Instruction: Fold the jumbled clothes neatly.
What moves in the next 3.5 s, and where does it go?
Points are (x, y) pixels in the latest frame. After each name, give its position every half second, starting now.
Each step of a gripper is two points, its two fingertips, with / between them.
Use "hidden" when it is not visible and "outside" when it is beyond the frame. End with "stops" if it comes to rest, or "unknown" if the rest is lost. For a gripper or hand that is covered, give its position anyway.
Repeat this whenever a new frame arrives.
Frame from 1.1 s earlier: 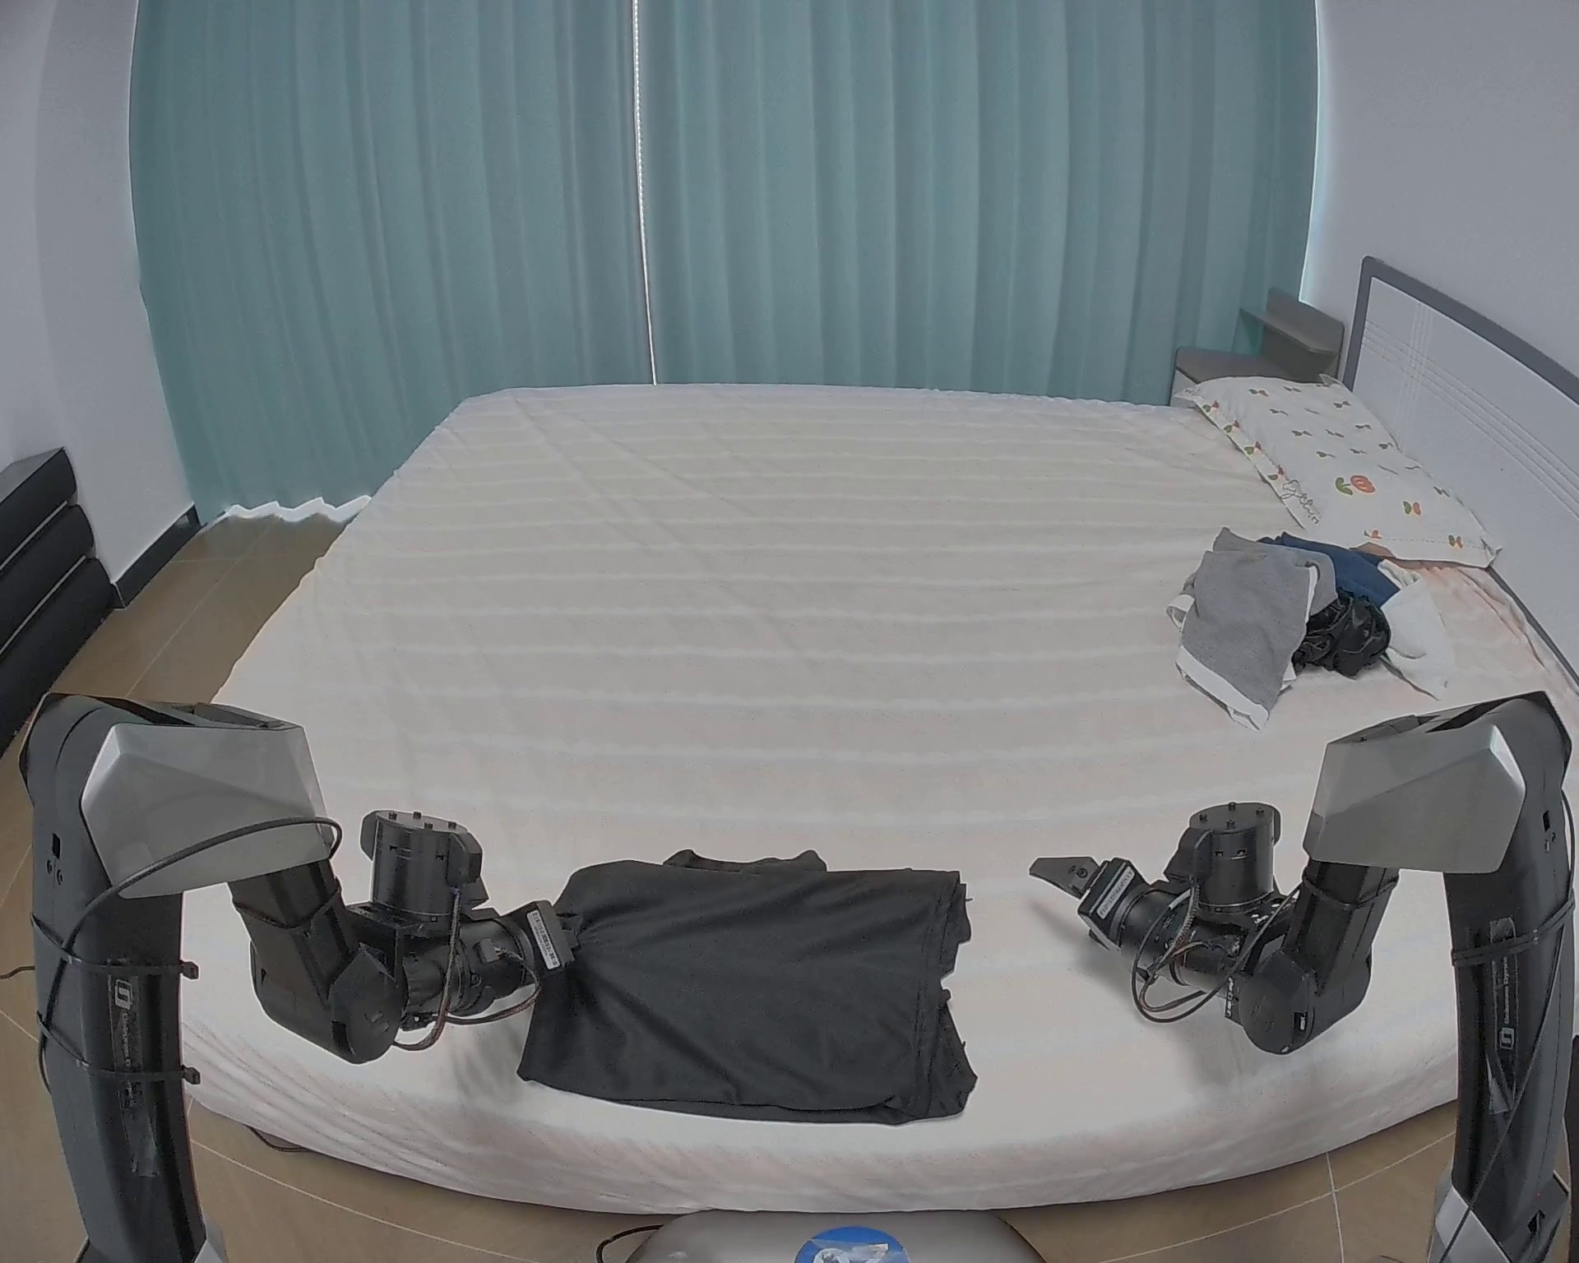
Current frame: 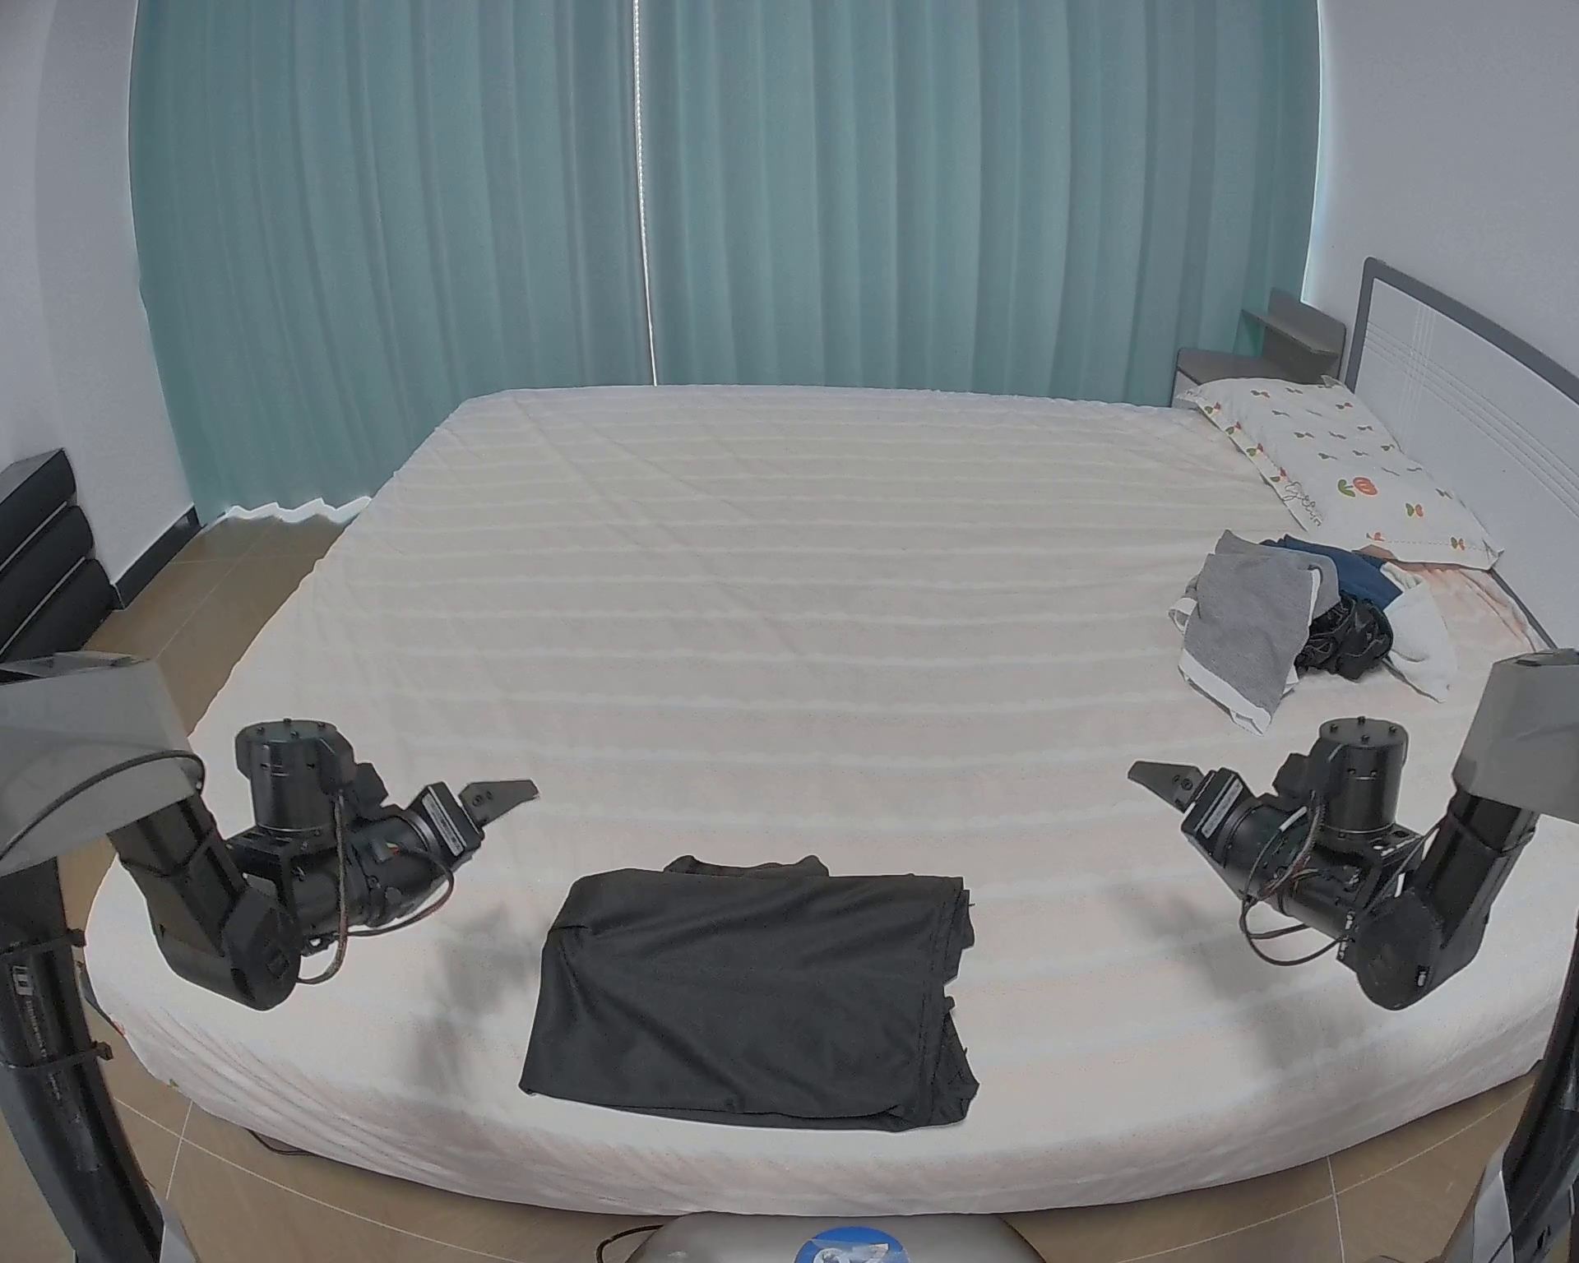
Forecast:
robot's left gripper: (469, 853)/(533, 791) (328, 674)/(403, 611) (171, 701)/(256, 669) (79, 858)/(167, 869) (56, 1004)/(160, 1059) (75, 1052)/(184, 1109) stops
robot's right gripper: (1138, 765)/(1194, 832) (1262, 731)/(1337, 761) (1393, 869)/(1474, 846) (1461, 1028)/(1552, 980) (1500, 1030)/outside (1487, 1042)/outside (1436, 1103)/(1530, 1017) (1448, 1088)/(1542, 1015)

